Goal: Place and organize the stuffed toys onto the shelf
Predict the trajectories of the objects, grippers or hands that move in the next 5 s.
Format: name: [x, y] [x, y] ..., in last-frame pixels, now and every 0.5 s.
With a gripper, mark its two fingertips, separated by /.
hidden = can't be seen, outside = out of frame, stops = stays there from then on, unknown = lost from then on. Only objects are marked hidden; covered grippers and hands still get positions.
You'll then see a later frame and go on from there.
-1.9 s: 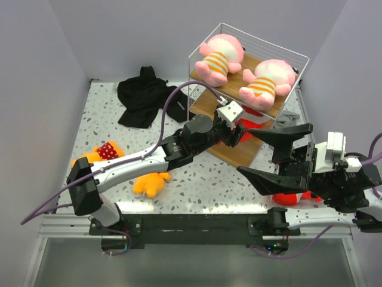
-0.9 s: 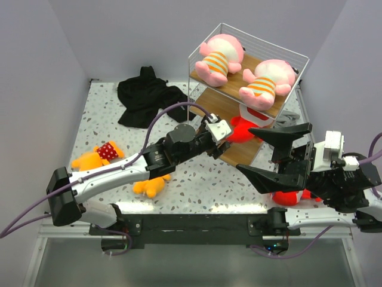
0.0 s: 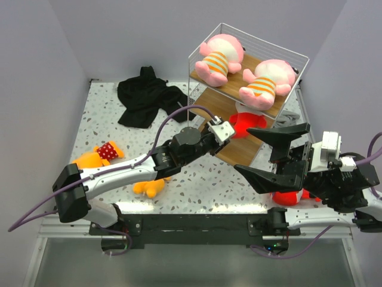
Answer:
robot's left gripper: [224, 128]/[230, 136] [228, 127]/[233, 133] [231, 121]/[237, 128] [220, 119]/[234, 134] [206, 128]/[223, 147] [183, 128]/[203, 143] [163, 132]/[185, 145] [160, 136]/[182, 149] [151, 134]/[173, 146] stops
robot's right gripper: [232, 164]/[243, 130] [232, 165]/[243, 130] [235, 164]/[246, 130] [234, 140]/[252, 116] [246, 79]/[283, 69] outside/[348, 3] [337, 31]/[368, 49] [343, 87]/[361, 111] [330, 133]/[338, 157] [309, 171]/[310, 193] [301, 184]/[300, 204]

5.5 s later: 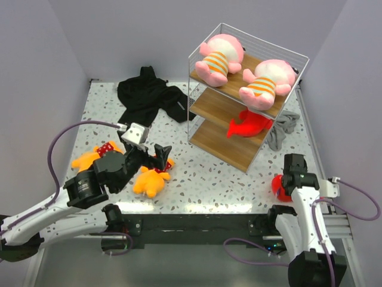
red shark plush: [294, 189] [327, 138] [355, 92] [338, 41] [307, 74] [273, 124] [249, 149] [244, 149] [244, 160] [245, 160] [237, 154]
robot's left gripper: [147, 135]/[170, 145] [143, 134]/[167, 144] [141, 134]/[164, 144] [139, 133]/[162, 144] [129, 130]/[149, 143] [158, 138]/[169, 160] [152, 128]/[163, 152] [184, 124]/[198, 146] [205, 134]/[212, 158] [218, 139]/[221, 162] [223, 147]/[223, 149]
robot's right gripper: [302, 190]/[302, 190] [330, 141]/[330, 142] [365, 94]/[366, 95] [359, 31]/[360, 31] [308, 41]/[309, 40] [266, 157]/[267, 156] [260, 131]/[260, 130] [250, 144]/[250, 142] [251, 154]/[251, 153] [252, 154]/[252, 153] [251, 146]/[251, 145]

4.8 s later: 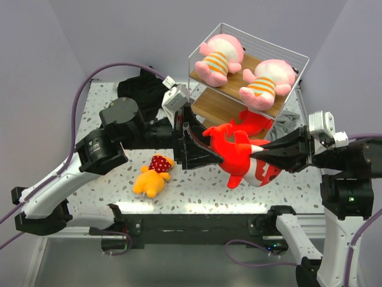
red shark plush: [244, 157] [222, 147] [190, 137] [168, 130] [176, 127] [184, 120] [191, 113] [203, 111] [212, 110] stops
robot's left gripper: [221, 143]/[223, 158] [213, 144]/[213, 144] [163, 137]/[163, 137] [156, 137]/[156, 137] [163, 135]/[164, 135] [169, 126]/[169, 126] [180, 122]/[180, 122] [190, 116]/[190, 117] [195, 116]/[200, 117] [192, 116]/[199, 118] [194, 119]/[198, 121]
robot's right gripper: [251, 149]/[251, 148] [249, 144]/[251, 121] [255, 56]/[261, 42] [171, 72]/[181, 63] [195, 96]/[202, 79] [219, 102]/[224, 81] [217, 104]/[222, 84] [222, 107]/[227, 86] [232, 109]/[237, 87] [235, 110]/[241, 88] [235, 107]/[242, 86]

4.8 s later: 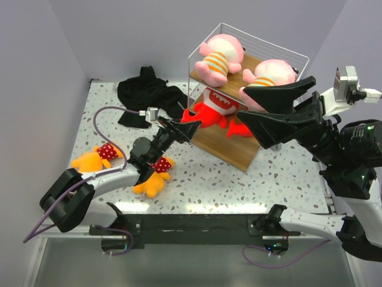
red shark plush: [213, 109] [216, 110] [217, 107] [219, 104] [218, 105] [216, 105] stops
robot's left gripper: [191, 118]/[200, 120] [197, 119]/[197, 119] [202, 112]/[202, 112] [203, 109]/[206, 109] [185, 114]/[197, 110] [151, 149]/[164, 140] [132, 162]/[148, 154] [96, 154]/[113, 145] [86, 158]/[101, 149] stops
robot's right gripper: [235, 109]/[241, 87] [232, 108]/[239, 87] [233, 108]/[240, 87] [236, 109]/[244, 88] [239, 111]/[246, 89] [210, 106]/[221, 93] [156, 159]/[166, 146] [149, 196]/[158, 178] [147, 200]/[148, 182] [150, 189]/[150, 187] [153, 194]/[154, 192]

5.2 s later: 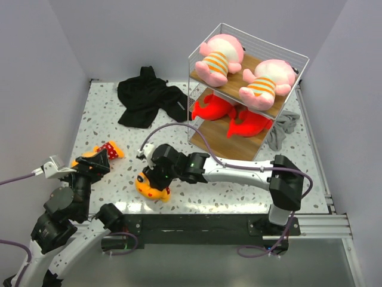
orange plush in polka-dot dress: [152, 186] [154, 182] [156, 182] [156, 179] [156, 178] [189, 163] [202, 150] [204, 147] [208, 140] [211, 138] [211, 134]
robot's right gripper: [153, 185]/[156, 180] [151, 157]/[163, 145] [163, 174]/[169, 157] [168, 207]/[166, 189] [163, 199]/[162, 195] [183, 172]/[183, 172] [204, 153]/[204, 153] [204, 149]/[204, 149] [203, 147]/[204, 147] [205, 152]/[205, 151] [206, 145]/[206, 145]

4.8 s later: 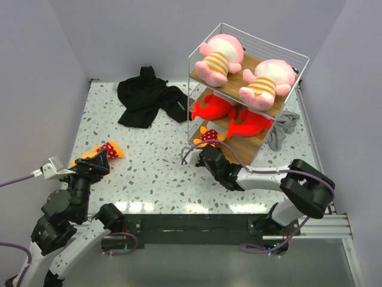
orange plush in polka-dot dress: [97, 159] [97, 159] [97, 159] [97, 159] [97, 159] [98, 157] [104, 149] [111, 144] [131, 140] [142, 137] [145, 137]
robot's left gripper: [88, 157]/[104, 149] [89, 157]/[105, 149] [89, 156]/[105, 149] [113, 155]/[131, 146] [114, 154]/[124, 138] [94, 156]/[96, 137] [103, 150]/[103, 145] [111, 142]/[111, 142] [131, 136]/[131, 136] [139, 139]/[139, 139] [141, 141]/[141, 141]
robot's right gripper: [207, 146]/[207, 145] [206, 142]/[206, 142] [204, 146]/[207, 138] [184, 168]/[188, 154] [177, 179]/[182, 164] [179, 178]/[185, 163] [178, 180]/[185, 165] [178, 180]/[185, 166] [170, 175]/[180, 162] [152, 168]/[165, 160] [149, 160]/[162, 153]

